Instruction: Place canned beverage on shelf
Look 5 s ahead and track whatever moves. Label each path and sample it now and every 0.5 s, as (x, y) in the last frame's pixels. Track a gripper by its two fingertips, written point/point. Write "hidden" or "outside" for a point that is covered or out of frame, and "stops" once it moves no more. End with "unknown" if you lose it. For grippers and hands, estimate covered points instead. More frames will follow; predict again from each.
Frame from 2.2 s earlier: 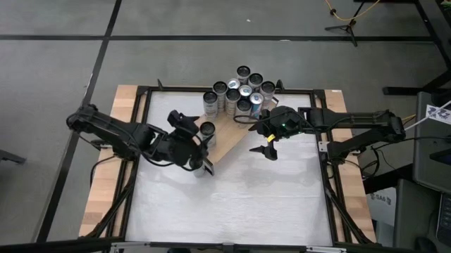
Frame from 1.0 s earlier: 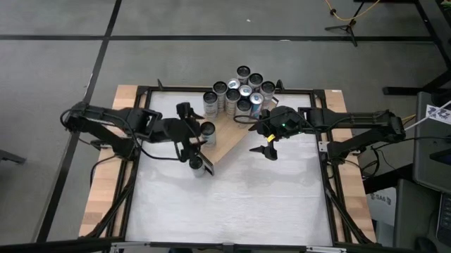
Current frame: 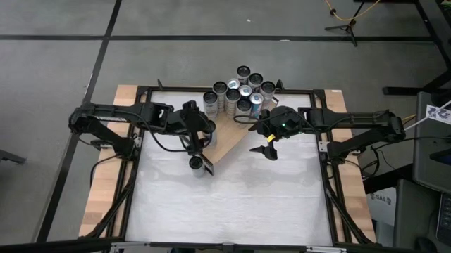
silver can with black lid: (210, 134) (214, 130) (218, 126) (220, 122) stops
robot's left gripper: (208, 120)/(210, 138) (211, 121)/(214, 134) (217, 116)/(221, 129) (217, 111)/(222, 123) (217, 107)/(223, 118) (217, 106)/(224, 118) (217, 106)/(224, 118) (218, 108)/(225, 119) stops
robot's right gripper: (250, 150)/(249, 132) (250, 150)/(249, 132) (250, 150)/(249, 132) (251, 155)/(248, 136) (282, 152)/(273, 132) (287, 153)/(281, 133) (300, 154)/(294, 135) (296, 156)/(291, 137) (296, 155)/(291, 137) (295, 155)/(290, 137) (289, 157)/(285, 139)

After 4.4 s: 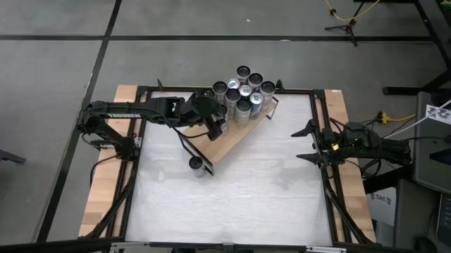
robot's left gripper: (217, 107)/(225, 120) (217, 107)/(226, 122) (216, 108)/(224, 124) (214, 115)/(221, 132) (217, 135)/(222, 147) (223, 141)/(225, 146) (223, 131)/(224, 133) (220, 123)/(222, 126) (219, 119)/(221, 121) (219, 124)/(220, 126) (213, 161)/(214, 163)
robot's right gripper: (295, 155)/(290, 137) (291, 156)/(287, 139) (284, 157)/(281, 140) stops

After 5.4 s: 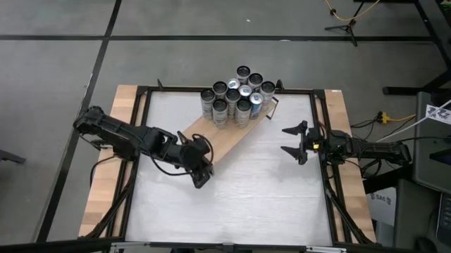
robot's left gripper: (211, 167)/(212, 169) (209, 163)/(211, 165) (212, 155)/(214, 157) (204, 159)/(209, 161) (192, 160)/(202, 168) (187, 155)/(200, 168) stops

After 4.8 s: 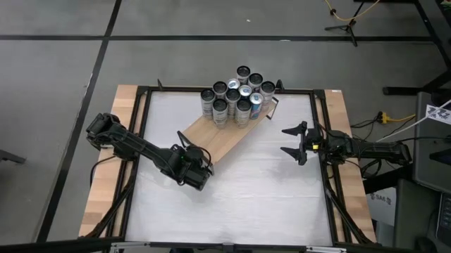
robot's left gripper: (189, 155)/(203, 168) (189, 155)/(203, 168) (192, 158)/(202, 167) (193, 162)/(200, 171) (194, 175)/(197, 187) (207, 193)/(202, 205) (205, 204)/(196, 213) (204, 205)/(193, 210) (203, 194)/(191, 197) (205, 189)/(192, 193) (205, 189)/(191, 193)

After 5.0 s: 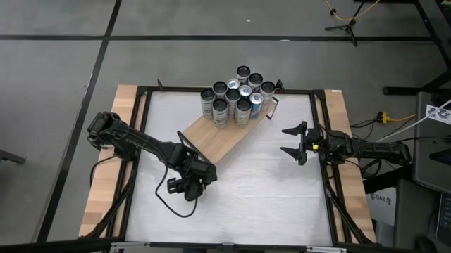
robot's left gripper: (205, 189)/(191, 193) (207, 189)/(189, 195) (208, 187)/(189, 195) (206, 178)/(189, 194) (195, 175)/(189, 198) (195, 176)/(198, 199) (195, 176)/(198, 197) (195, 177)/(197, 198) (197, 179)/(199, 200) stops

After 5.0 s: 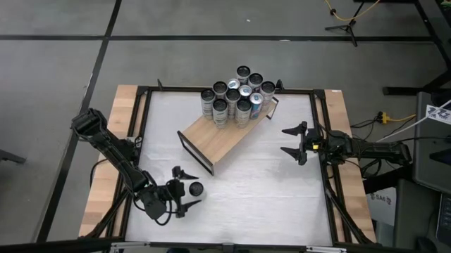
silver can with black lid: (197, 190) (197, 190) (198, 191) (200, 193) (202, 194) (210, 185) (222, 170) (229, 153) (232, 137) (232, 135) (232, 132)
robot's left gripper: (200, 179)/(202, 200) (200, 178)/(202, 199) (199, 178)/(202, 198) (200, 180)/(202, 196) (202, 184)/(204, 197) (215, 186)/(215, 201) (228, 167)/(226, 182) (235, 136)/(234, 150) (236, 125)/(237, 139) (237, 122)/(239, 135) (235, 118)/(237, 131)

